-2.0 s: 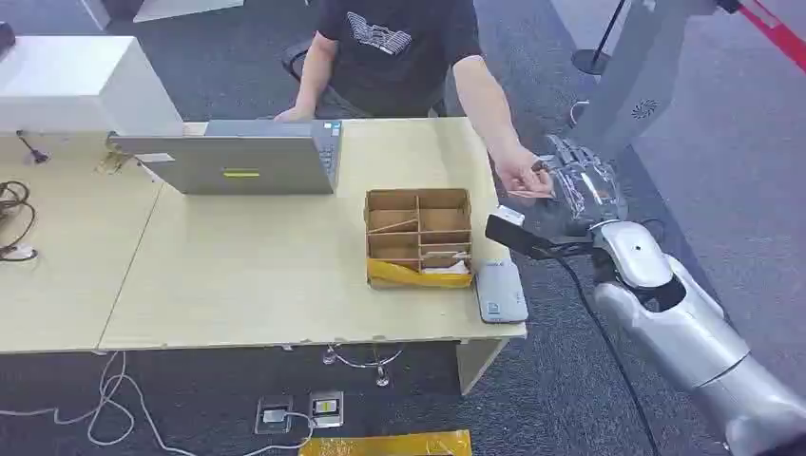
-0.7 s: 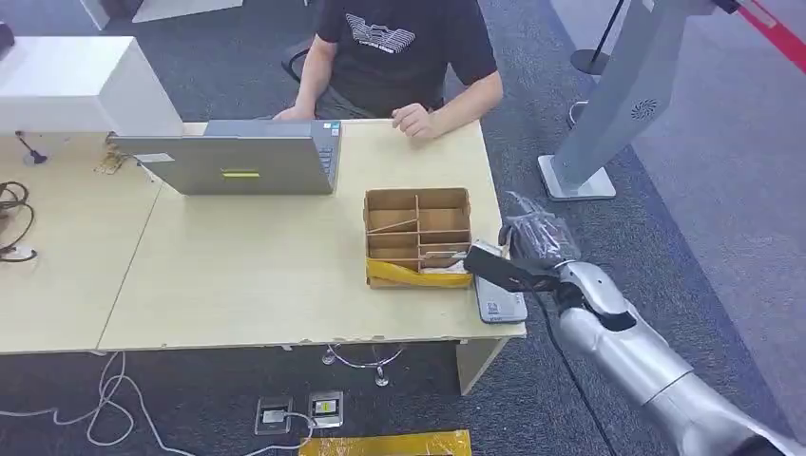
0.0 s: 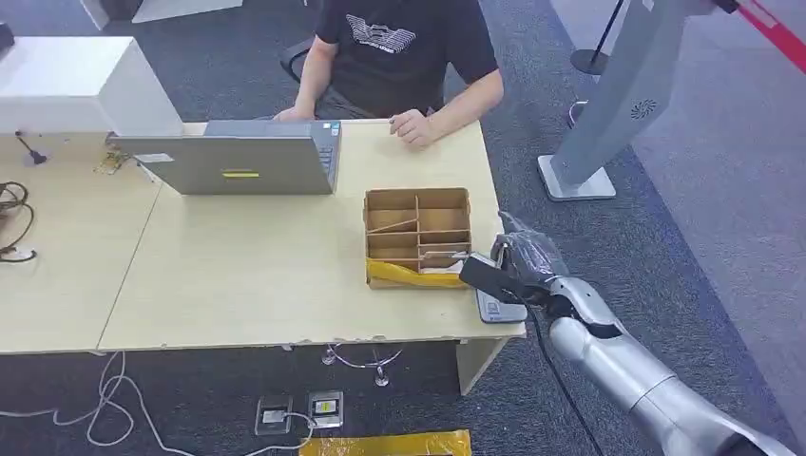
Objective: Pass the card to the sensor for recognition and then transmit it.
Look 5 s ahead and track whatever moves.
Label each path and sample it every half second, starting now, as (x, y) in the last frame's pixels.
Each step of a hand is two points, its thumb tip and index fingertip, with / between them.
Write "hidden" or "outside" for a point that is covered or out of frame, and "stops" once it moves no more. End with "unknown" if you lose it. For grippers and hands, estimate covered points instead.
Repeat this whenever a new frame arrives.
gold card: (499, 266) hidden hidden hidden (513, 256) (508, 218) (502, 186) hidden (432, 110) (407, 104) (388, 140)
robot hand: (501, 262)/(495, 253) (504, 270)/(497, 261) (501, 273)/(495, 265) (510, 268)/(503, 259) (519, 255)/(513, 245) (523, 204)/(518, 191) (512, 164)/(507, 149) (504, 159)/(498, 138) (507, 169)/(498, 131) (499, 195)/(485, 147) (483, 231)/(467, 182)
human hand on the right: (390, 121)/(392, 131) (389, 121)/(390, 131) (388, 121)/(389, 131) (388, 121)/(389, 131) (388, 121)/(389, 131) (392, 119)/(393, 129) (411, 118)/(423, 135) (429, 118)/(453, 141) (429, 107)/(435, 125) (421, 92)/(419, 106) (381, 131)/(384, 143)

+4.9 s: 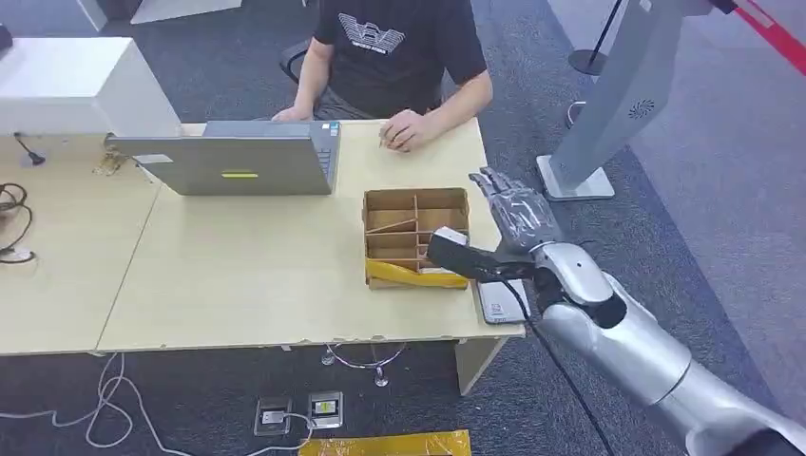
robot hand: (486, 225)/(470, 176) (471, 252)/(458, 205) (455, 257)/(440, 215) (451, 260)/(436, 215) (455, 260)/(442, 217) (451, 261)/(437, 220) (446, 261)/(442, 248) (448, 260)/(446, 246) (445, 190)/(436, 174) (458, 146)/(450, 135) (473, 148)/(466, 137)
human hand on the right: (383, 130)/(387, 140) (374, 136)/(374, 155) (378, 140)/(369, 155) (378, 140)/(369, 156) (378, 140)/(369, 156) (378, 140)/(369, 156) (378, 140)/(369, 156) (378, 140)/(369, 156) (378, 140)/(369, 156) (393, 106)/(403, 115) (433, 133)/(445, 139)

